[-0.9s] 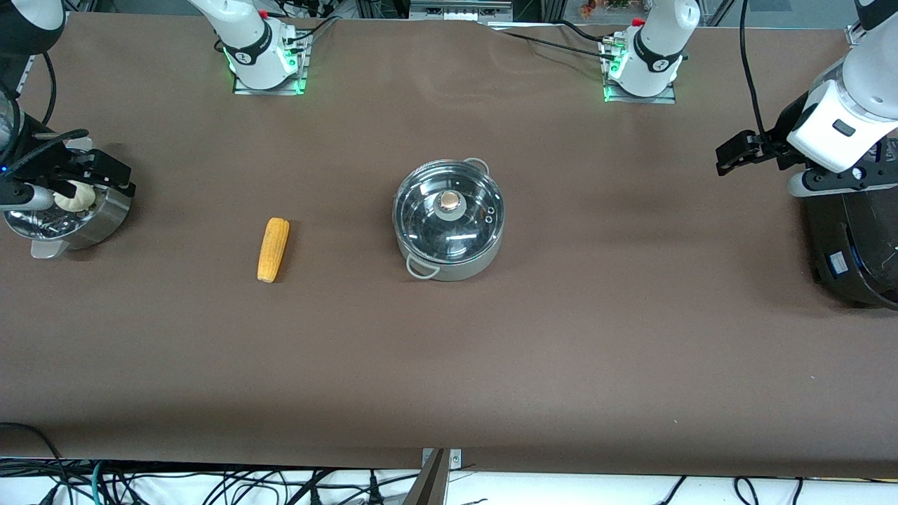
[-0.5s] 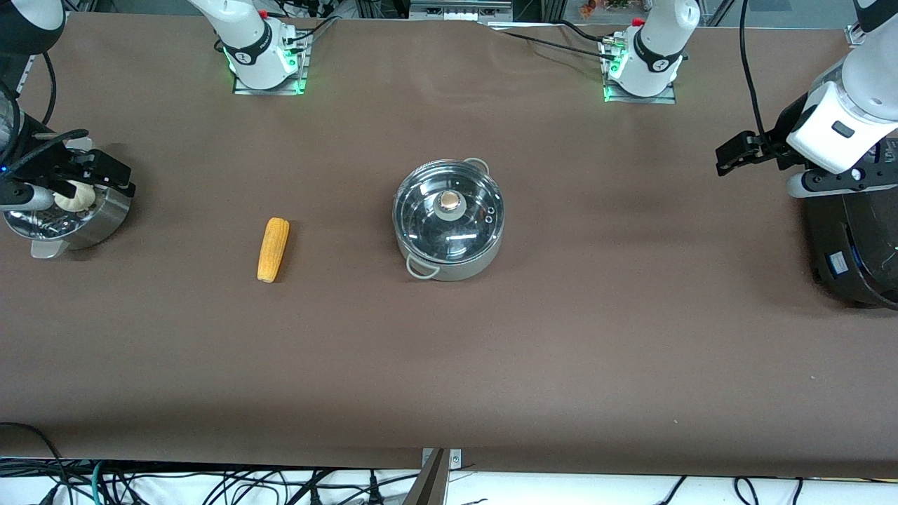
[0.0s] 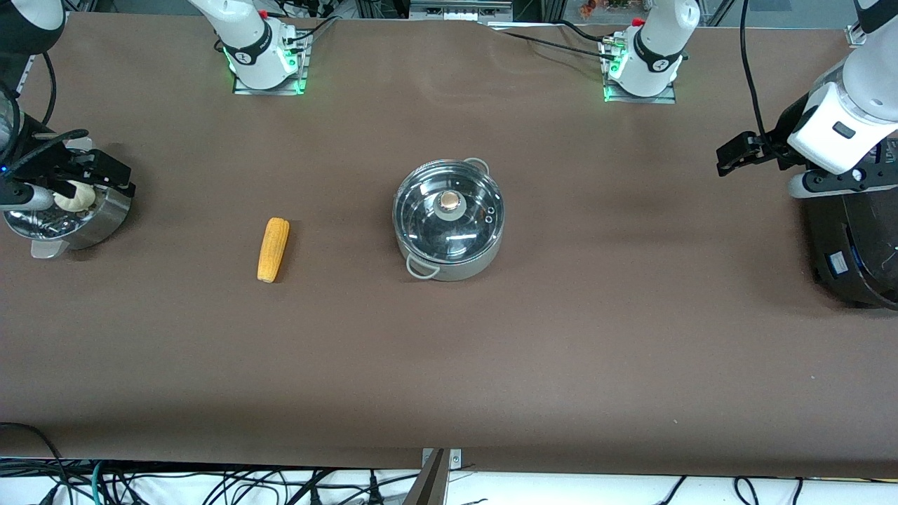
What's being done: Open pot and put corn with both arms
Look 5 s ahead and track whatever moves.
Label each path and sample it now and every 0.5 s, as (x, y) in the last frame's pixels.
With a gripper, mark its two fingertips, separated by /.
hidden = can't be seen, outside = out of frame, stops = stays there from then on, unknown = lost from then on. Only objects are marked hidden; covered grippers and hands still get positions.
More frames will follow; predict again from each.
robot's left gripper: (720, 170)/(777, 165) (719, 170)/(775, 165) (719, 170)/(775, 165) (719, 170)/(775, 165) (657, 176)/(709, 166) (523, 196)/(569, 185) (428, 188)/(471, 186) (419, 203)/(460, 202) (423, 203)/(463, 204) (432, 201)/(472, 202) (432, 201)/(471, 202)
robot's right gripper: (77, 193)/(131, 192) (77, 193)/(131, 192) (78, 194)/(131, 192) (91, 191)/(143, 190) (178, 229)/(222, 230) (227, 246)/(265, 254) (259, 242)/(293, 249) (271, 246)/(287, 250) (257, 246)/(270, 249) stops

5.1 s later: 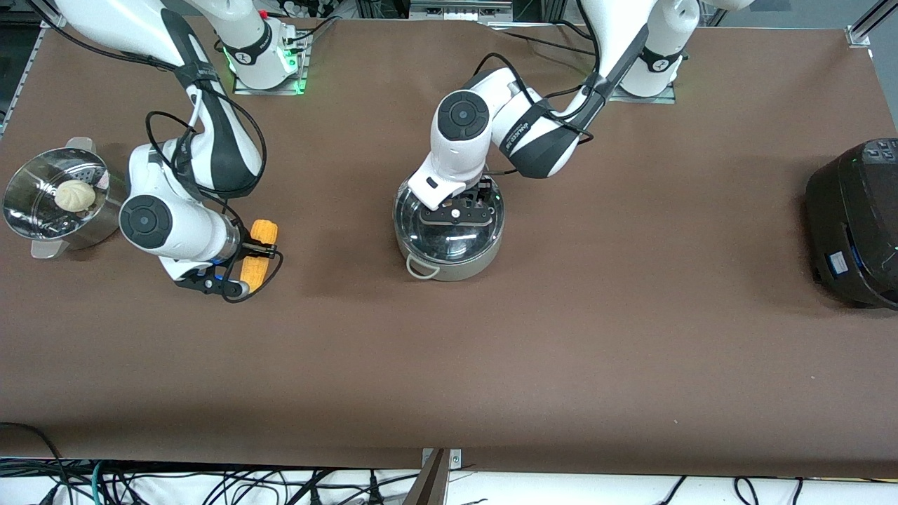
yellow corn cob: (257, 255) (250, 256) (262, 248) (341, 226) (424, 206) (439, 216) stops
glass pot lid with knob: (449, 210) (452, 211) (487, 213) (595, 229) (641, 245) (634, 241) stops
robot's left gripper: (433, 201)/(470, 203) (438, 203)/(460, 204) (472, 202)/(495, 201) (608, 219)/(632, 221) (638, 238)/(658, 242) (631, 233)/(650, 237) (641, 229)/(680, 236) (717, 183)/(769, 186) (753, 159)/(810, 158) (766, 153)/(824, 149) (767, 153)/(824, 149)
robot's right gripper: (254, 249)/(268, 252) (247, 249)/(261, 252) (256, 241)/(270, 244) (339, 218)/(354, 221) (422, 196)/(437, 197) (434, 206)/(447, 207) (429, 214)/(454, 215) (410, 226)/(450, 227) (313, 233)/(360, 238) (136, 216)/(190, 218) (79, 181)/(135, 184)

